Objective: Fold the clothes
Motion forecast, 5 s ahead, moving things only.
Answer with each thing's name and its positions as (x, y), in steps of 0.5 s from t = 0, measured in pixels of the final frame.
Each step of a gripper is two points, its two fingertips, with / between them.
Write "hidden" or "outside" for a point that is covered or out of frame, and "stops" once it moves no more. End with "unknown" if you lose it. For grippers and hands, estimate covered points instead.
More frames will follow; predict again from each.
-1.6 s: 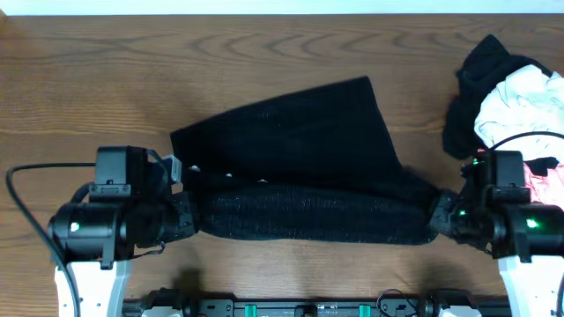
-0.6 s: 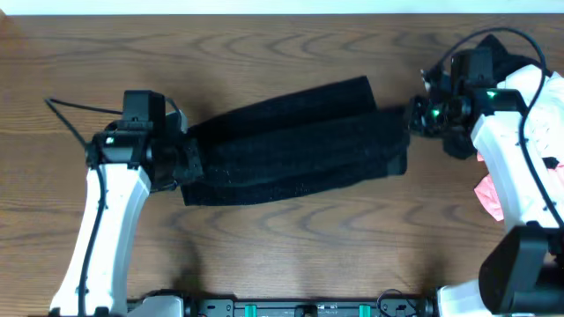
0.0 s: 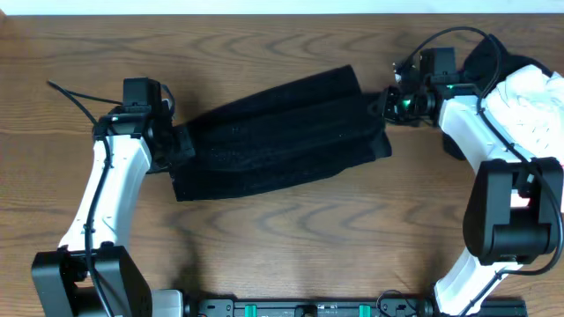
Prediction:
black garment: (282, 139) (271, 129) (263, 122) (263, 122) (263, 122) (268, 123) (286, 133) (297, 139) stops
robot's left gripper: (181, 152)/(183, 151) (173, 136)/(174, 136) (132, 163)/(170, 145) (144, 161)/(180, 142) (179, 142)/(180, 142) (195, 156)/(198, 154) (195, 156)/(205, 151) (223, 158)/(235, 155) (223, 166)/(235, 163) (223, 167)/(235, 165) (221, 172)/(234, 170)
robot's right gripper: (373, 108)/(373, 109) (361, 76)/(362, 77) (346, 81)/(370, 88) (340, 96)/(347, 97) (322, 111)/(322, 111) (320, 116)/(320, 116) (363, 161)/(363, 161) (352, 111)/(352, 111) (353, 112)/(353, 112) (308, 111)/(308, 111) (322, 92)/(322, 92)

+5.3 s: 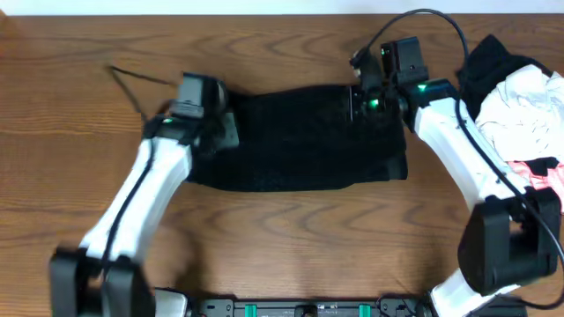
black garment: (298, 140) (298, 140) (298, 141) (299, 141) (299, 141) (299, 141) (295, 141) (293, 141) (292, 141) (300, 141) (317, 138)
robot's left gripper: (222, 127)/(238, 124) (251, 124)/(264, 124) (213, 124)/(229, 122) (190, 132)/(207, 129) (231, 125)/(251, 123) (240, 151)/(260, 150) (230, 155)/(250, 153) (229, 154)/(248, 153) (228, 154)/(248, 153) (226, 155)/(246, 154) (230, 153)/(261, 151)
robot's right gripper: (335, 110)/(335, 110) (297, 134)/(297, 134) (321, 167)/(321, 167) (342, 162)/(347, 161) (388, 126)/(421, 131) (397, 136)/(428, 146) (391, 138)/(421, 148) (380, 139)/(399, 146) (372, 144)/(386, 149) (374, 153)/(376, 153) (417, 133)/(419, 133)

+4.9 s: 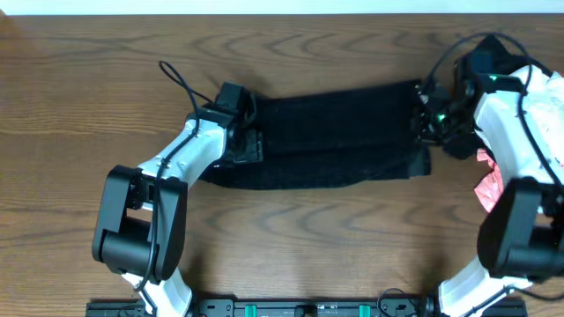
black garment: (316, 137) (324, 140) (332, 142) (340, 144) (330, 140) (309, 135) (285, 132) (266, 139) (266, 141) (275, 137) (276, 141)
robot's left gripper: (228, 155)/(257, 153) (219, 135)/(252, 130) (224, 137)/(257, 131) (222, 142)/(256, 136) (202, 139)/(236, 131) (189, 143)/(223, 134) (167, 154)/(202, 144) (144, 167)/(172, 148) (172, 172)/(191, 153) (204, 162)/(213, 153) (221, 164)/(230, 156)
robot's right gripper: (410, 137)/(412, 137) (444, 137)/(446, 137) (419, 138)/(420, 138) (410, 135)/(412, 134) (390, 127)/(392, 127) (350, 98)/(352, 97) (304, 108)/(305, 107) (277, 116)/(279, 114) (278, 128)/(280, 127) (314, 116)/(316, 115) (305, 111)/(307, 110)

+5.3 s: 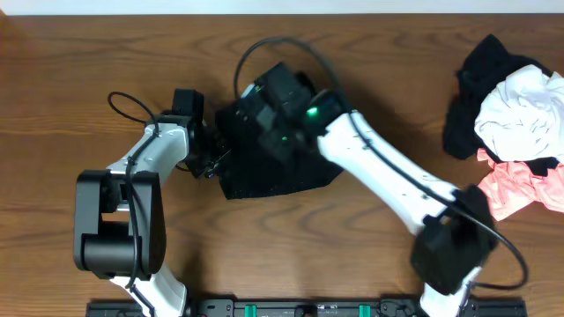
robot's left gripper: (223, 165)/(233, 157) (223, 165)/(233, 157) (223, 165)/(233, 157) (223, 164)/(233, 157) (219, 167)/(232, 158) (162, 144)/(183, 130) (226, 111)/(237, 108) (232, 119)/(241, 117) (192, 114)/(204, 109) (191, 148)/(212, 134) (208, 171)/(232, 150)
robot's right gripper: (270, 135)/(272, 133) (242, 169)/(256, 149) (320, 99)/(320, 99) (291, 119)/(291, 119) (242, 100)/(242, 100) (269, 122)/(269, 122) (281, 154)/(281, 154) (295, 162)/(295, 162) (304, 162)/(304, 162) (292, 131)/(293, 130) (296, 140)/(296, 140)

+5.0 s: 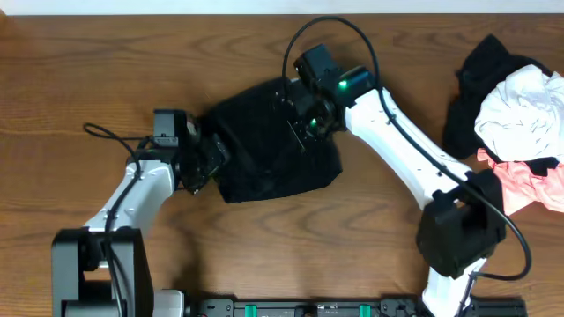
black garment: (269, 144) (271, 143) (274, 142) (274, 144) (274, 144) (274, 144) (275, 144) (276, 144) (282, 142) (285, 140) (289, 130)
robot's left gripper: (208, 172)/(233, 151) (205, 163)/(229, 142) (223, 157)/(244, 139) (206, 166)/(224, 145) (222, 165)/(244, 149) (218, 163)/(239, 145) (212, 165)/(231, 147) (229, 158)/(251, 145) (241, 152)/(260, 137) (255, 144)/(258, 141) (264, 124)/(267, 121)
robot's right gripper: (296, 141)/(296, 141) (296, 144)/(296, 144) (297, 156)/(297, 156) (297, 158)/(297, 158) (289, 164)/(289, 164) (290, 171)/(290, 171) (290, 170)/(290, 170) (290, 170)/(290, 170) (290, 170)/(290, 170) (293, 171)/(293, 171) (345, 128)/(346, 128)

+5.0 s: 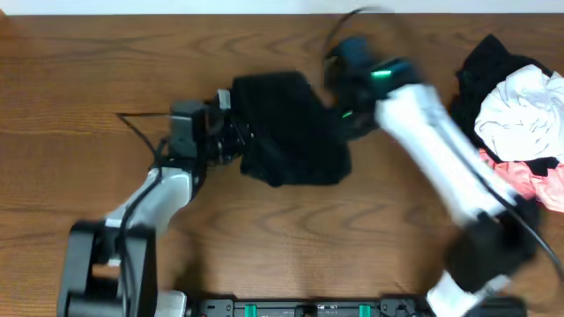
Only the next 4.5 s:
black garment: (289, 130) (225, 81) (88, 97) (85, 128) (90, 138) (92, 146) (93, 151) stops
robot's left gripper: (264, 124)/(267, 121) (213, 80)/(214, 77) (71, 94)/(71, 90) (71, 131)/(70, 127) (65, 158)/(63, 153) (76, 171)/(60, 145) (22, 178)/(5, 150) (100, 130)/(103, 111) (212, 106)/(217, 94) (190, 131)/(215, 97)
robot's right gripper: (345, 128)/(346, 128) (387, 110)/(387, 110) (388, 112)/(388, 112) (389, 115)/(389, 115) (391, 115)/(391, 115) (391, 115)/(391, 115) (391, 114)/(391, 114) (391, 113)/(391, 113) (392, 108)/(403, 107) (396, 113)/(413, 113)

